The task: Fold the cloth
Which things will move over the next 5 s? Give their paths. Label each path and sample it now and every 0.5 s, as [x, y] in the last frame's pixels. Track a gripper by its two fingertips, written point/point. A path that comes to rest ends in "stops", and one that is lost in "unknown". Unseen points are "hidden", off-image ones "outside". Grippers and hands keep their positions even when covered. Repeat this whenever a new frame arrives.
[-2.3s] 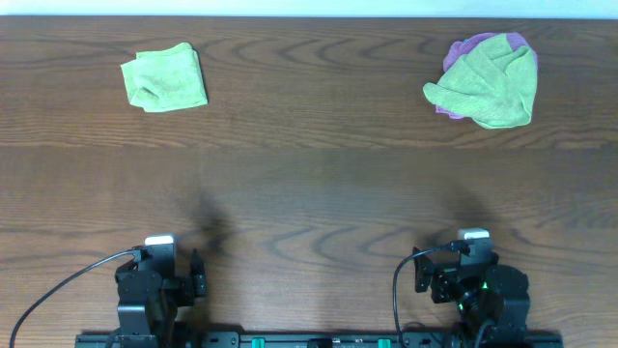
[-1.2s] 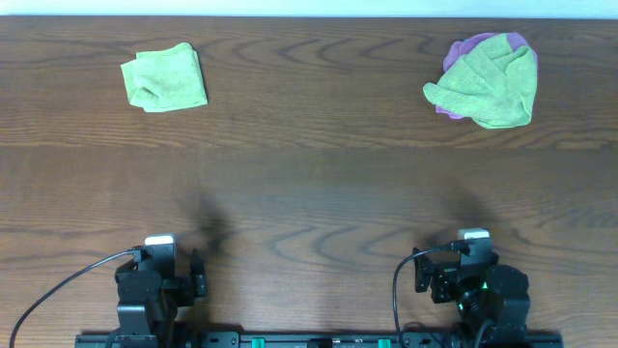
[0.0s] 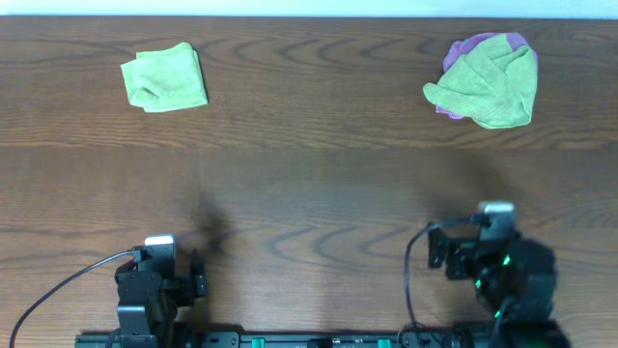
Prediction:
green cloth: [488, 82] [488, 82] [488, 82] [488, 82] [488, 82] [488, 82] [485, 84] [492, 70] [463, 90] [414, 111] [373, 114]
robot's right gripper: [431, 221]/[483, 219] [471, 124]/[526, 133] [485, 78]/[534, 89] [478, 74]/[524, 82] [485, 82]/[511, 86] [479, 80]/[516, 86] [484, 90]/[500, 93] [519, 50]/[519, 50] [495, 65]/[495, 65] [390, 115]/[390, 115] [347, 98]/[383, 80]

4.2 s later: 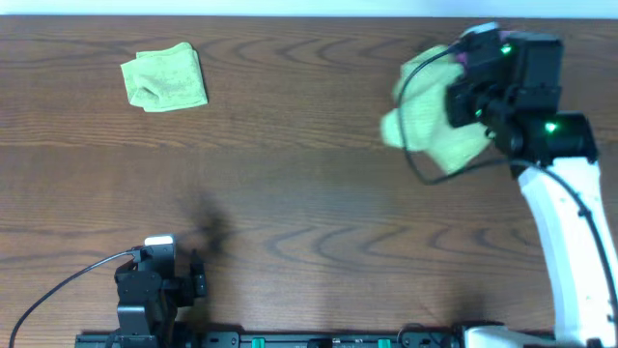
green cloth: [439, 109] [398, 112] [356, 115] [340, 116] [340, 116] [340, 116] [339, 116] [336, 116] [337, 116] [348, 126] [364, 148]
robot's right gripper: [449, 86]/[449, 86] [371, 112]/[371, 112] [356, 114]/[400, 98] [366, 119]/[409, 116] [367, 136]/[402, 139] [365, 144]/[395, 148] [365, 139]/[385, 142] [360, 144]/[379, 147] [371, 147]/[371, 147] [395, 130]/[395, 130] [433, 152]/[439, 152]

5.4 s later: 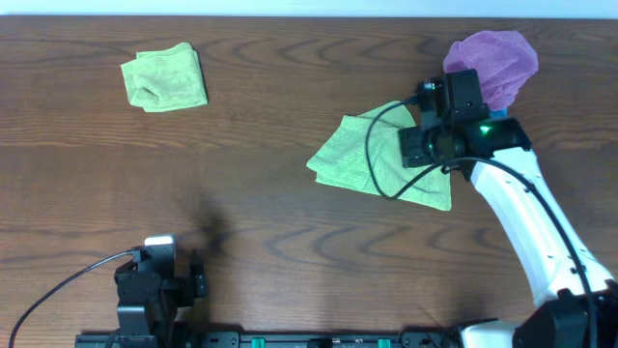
green cloth: [384, 159] [384, 159] [384, 159] [384, 159] [371, 153] [348, 137] stops
robot's left gripper: [144, 256]/[194, 252] [144, 256]/[194, 252] [144, 256]/[194, 252] [144, 256]/[194, 252] [144, 256]/[194, 252] [155, 251]/[204, 251] [183, 238]/[227, 239] [217, 177]/[254, 172] [245, 176]/[270, 155] [275, 176]/[299, 155] [290, 178]/[313, 156]
robot's right gripper: [397, 146]/[427, 139] [336, 156]/[356, 139] [325, 176]/[341, 159] [333, 172]/[333, 172] [312, 124]/[312, 124] [278, 100]/[303, 79] [306, 103]/[340, 83] [373, 111]/[402, 101] [403, 133]/[428, 126] [412, 152]/[435, 148] [413, 148]/[436, 149]

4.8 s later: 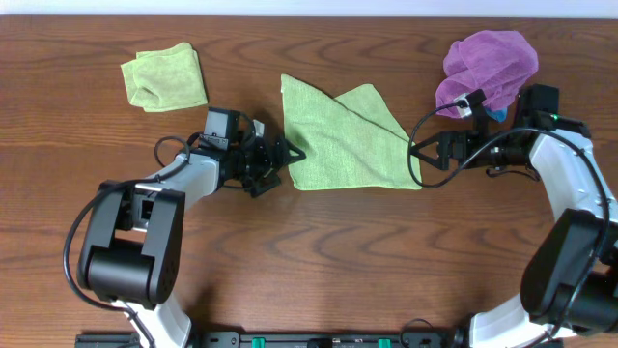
green cloth: [345, 139] [345, 138] [346, 136] [345, 136] [343, 136] [339, 130] [341, 108] [346, 72] [338, 58] [338, 99] [335, 114]
robot's left gripper: [283, 179]/[306, 156] [297, 178]/[320, 155] [312, 173]/[313, 172] [299, 163]/[299, 163] [298, 162]/[298, 162] [291, 158]/[291, 158] [290, 115]/[290, 115] [279, 43]/[279, 42] [274, 37]/[274, 37] [278, 96]/[279, 96] [275, 136]/[276, 136]
robot's right gripper: [413, 149]/[436, 148] [413, 148]/[436, 150] [415, 152]/[440, 154] [408, 171]/[436, 176] [386, 173]/[413, 178] [397, 171]/[397, 171] [409, 86]/[409, 86] [407, 37]/[407, 37] [404, 41]/[404, 41] [397, 100]/[397, 100] [397, 137]/[397, 137]

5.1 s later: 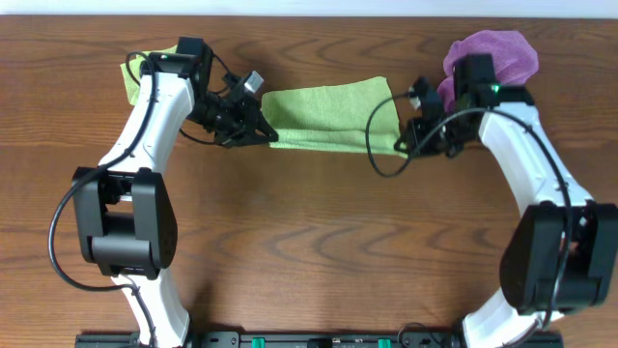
green cloth: [334, 117] [337, 143] [338, 137] [337, 128] [337, 118] stops
robot's left gripper: [276, 139]/[277, 139] [280, 182]/[280, 181] [292, 161]/[293, 161] [286, 117]/[287, 117] [280, 97]/[280, 97] [279, 107]/[280, 106] [266, 114]/[288, 105] [260, 111]/[281, 101] [295, 102]/[296, 102] [294, 119]/[295, 118] [293, 121]/[294, 121]
robot's right gripper: [396, 149]/[396, 149] [396, 191]/[396, 191] [395, 156]/[395, 156] [398, 119]/[398, 119] [395, 95]/[395, 95] [391, 99]/[391, 99] [376, 112]/[399, 107] [381, 104]/[413, 98] [407, 106]/[440, 113] [396, 94]/[419, 100] [377, 77]/[395, 83]

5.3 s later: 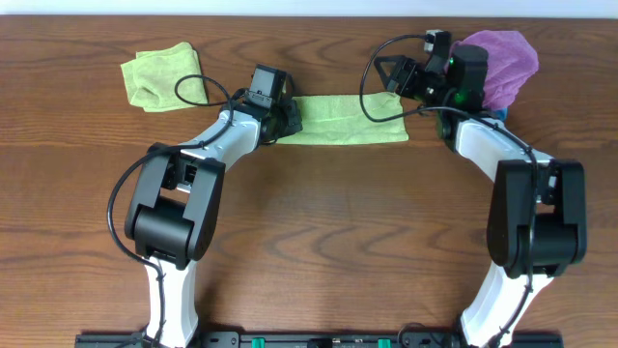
robot's right gripper: [375, 61]/[393, 67] [365, 82]/[383, 90] [370, 102]/[390, 110] [376, 108]/[399, 115] [392, 114]/[416, 123] [395, 120]/[425, 132] [384, 122]/[412, 136] [370, 113]/[396, 126] [368, 103]/[389, 112] [369, 106]/[382, 112] [374, 117]/[400, 128]

